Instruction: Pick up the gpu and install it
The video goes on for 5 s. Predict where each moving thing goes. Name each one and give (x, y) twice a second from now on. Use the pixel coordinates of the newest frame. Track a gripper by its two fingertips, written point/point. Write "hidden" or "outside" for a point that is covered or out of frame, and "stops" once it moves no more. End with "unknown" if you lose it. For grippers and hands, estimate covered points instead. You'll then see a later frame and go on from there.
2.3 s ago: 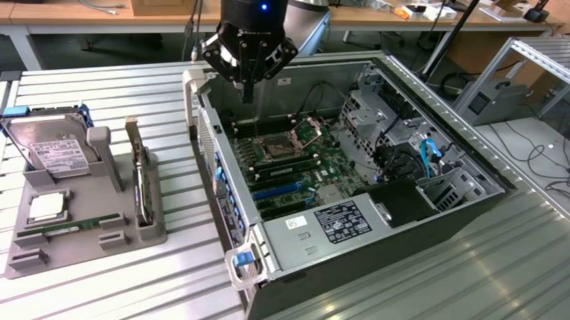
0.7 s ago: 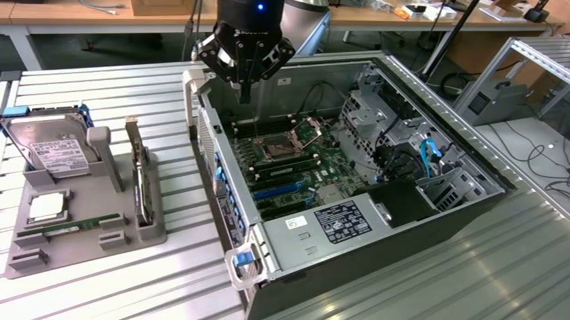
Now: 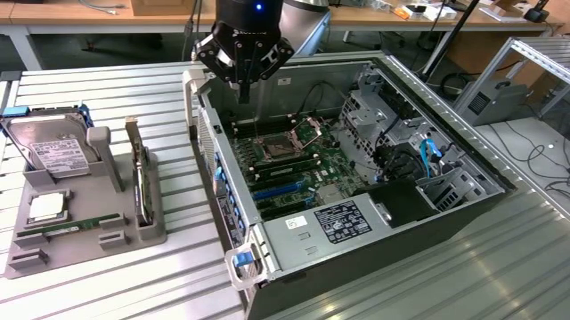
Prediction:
gripper: (242, 99)/(242, 99) (241, 99)/(241, 99) (239, 100)/(238, 100) (237, 100)/(237, 100) (235, 100)/(235, 100) (234, 100)/(234, 100) (233, 100)/(232, 100) (231, 101)/(230, 101) stops

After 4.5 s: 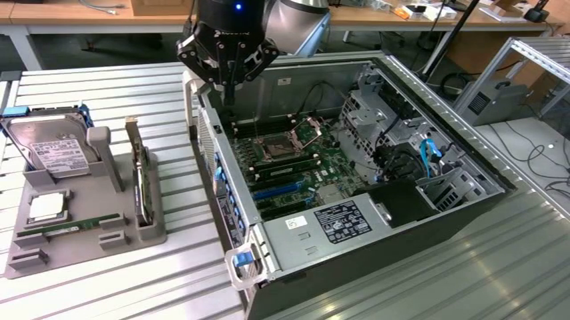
gripper: (228, 101)/(228, 101) (227, 101)/(227, 101) (226, 101)/(226, 101) (226, 101)/(225, 101) (224, 101)/(224, 101) (222, 102)/(222, 102) (220, 102)/(220, 102) (218, 102)/(217, 102) (215, 102)/(215, 102) (213, 103)/(213, 103) (210, 103)/(209, 103)

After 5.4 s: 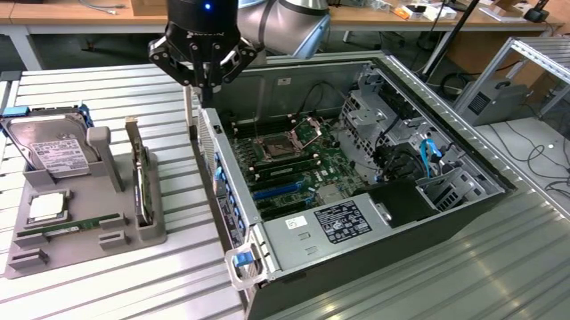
gripper: (207, 103)/(207, 103) (205, 104)/(205, 104) (202, 104)/(202, 104) (199, 104)/(198, 104) (196, 105)/(196, 105) (194, 105)/(194, 105) (192, 105)/(191, 105) (189, 105)/(189, 106) (186, 106)/(186, 106) stops

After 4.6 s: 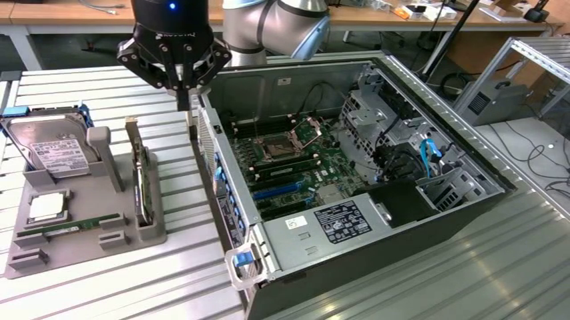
gripper: (184, 106)/(184, 106) (182, 106)/(182, 106) (181, 106)/(180, 106) (179, 107)/(178, 107) (176, 107)/(176, 107) (174, 107)/(174, 107) (172, 108)/(171, 108) (169, 108)/(169, 108) (166, 108)/(165, 108) (162, 109)/(161, 109) (157, 109)/(157, 109)

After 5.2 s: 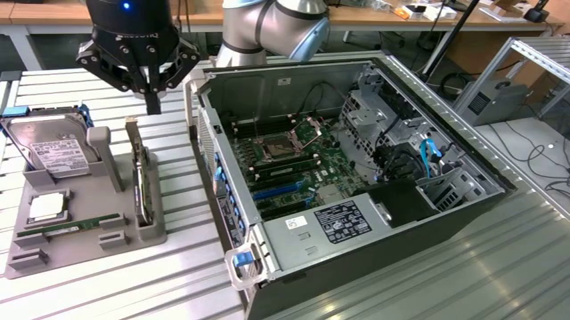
gripper: (155, 109)/(155, 109) (150, 110)/(150, 110) (145, 111)/(145, 111) (145, 111)/(145, 111) (145, 111)/(145, 111) (153, 110)/(137, 111) (158, 109)/(132, 111) (156, 110)/(130, 112) stops

